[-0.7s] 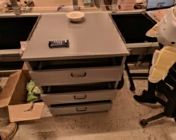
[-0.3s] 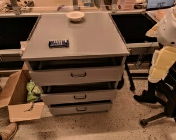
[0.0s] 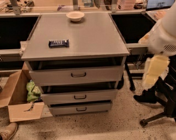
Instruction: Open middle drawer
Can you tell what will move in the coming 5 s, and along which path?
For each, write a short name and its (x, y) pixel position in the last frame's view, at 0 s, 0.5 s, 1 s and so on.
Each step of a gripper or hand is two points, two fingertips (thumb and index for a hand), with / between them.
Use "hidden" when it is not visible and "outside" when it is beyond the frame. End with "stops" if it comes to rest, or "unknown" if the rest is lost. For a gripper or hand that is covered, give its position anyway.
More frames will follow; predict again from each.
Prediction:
robot gripper: (139, 42)/(146, 87) (122, 62)/(130, 101) (114, 73)/(122, 109) (111, 78)/(118, 113) (109, 84)/(116, 116) (107, 89)/(113, 120) (106, 91)/(112, 120) (105, 90)/(111, 117) (104, 90)/(109, 115) (103, 89)/(109, 113) (103, 88)/(109, 111)
hand on the left: (166, 12)/(158, 11) (165, 13)/(157, 12) (165, 13)/(157, 13) (165, 13)/(157, 13) (165, 13)/(157, 13) (165, 13)/(157, 13) (167, 16)/(160, 16) (170, 20)/(164, 21) (173, 24)/(169, 26) (173, 23)/(169, 25) outside

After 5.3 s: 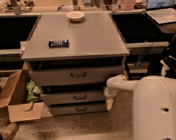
grey drawer with black handle: (79, 90) (79, 92) (79, 94) (79, 95) (79, 95) (79, 95) (79, 96) (80, 97) (80, 100) (80, 103) (80, 105)
robot gripper: (103, 87)/(109, 110) (103, 90)/(107, 105) (104, 93)/(105, 101) (103, 91)/(107, 106) (102, 89)/(108, 111) (101, 91)/(108, 113) (100, 95)/(107, 115) (101, 99)/(106, 115) (103, 104)/(106, 114) (104, 108)/(106, 116) (104, 110)/(107, 118)

